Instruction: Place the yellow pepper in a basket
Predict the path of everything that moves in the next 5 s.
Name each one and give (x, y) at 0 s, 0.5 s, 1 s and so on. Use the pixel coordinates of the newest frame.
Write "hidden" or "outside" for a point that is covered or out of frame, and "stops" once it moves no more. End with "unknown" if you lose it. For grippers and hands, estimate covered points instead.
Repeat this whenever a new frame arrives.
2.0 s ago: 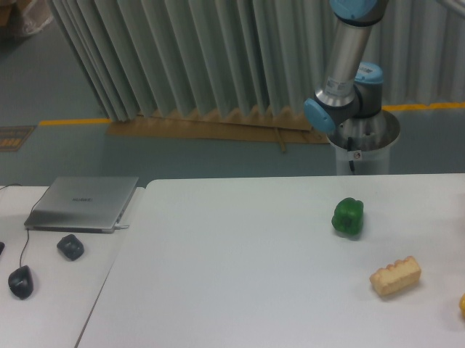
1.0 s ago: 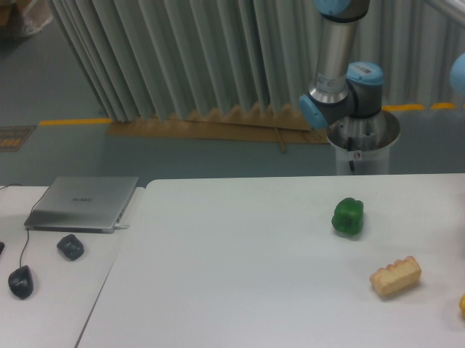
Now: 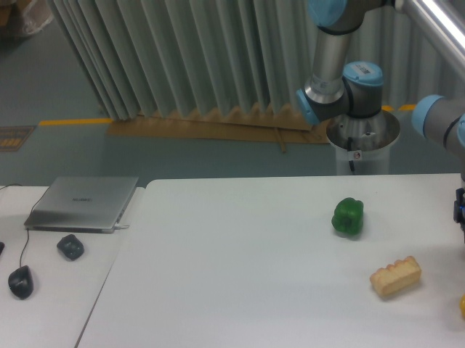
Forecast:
yellow pepper: (464, 307) (464, 307) (464, 307) (464, 307) (464, 307) (464, 306) (464, 304) (463, 296) (462, 268) hidden hidden

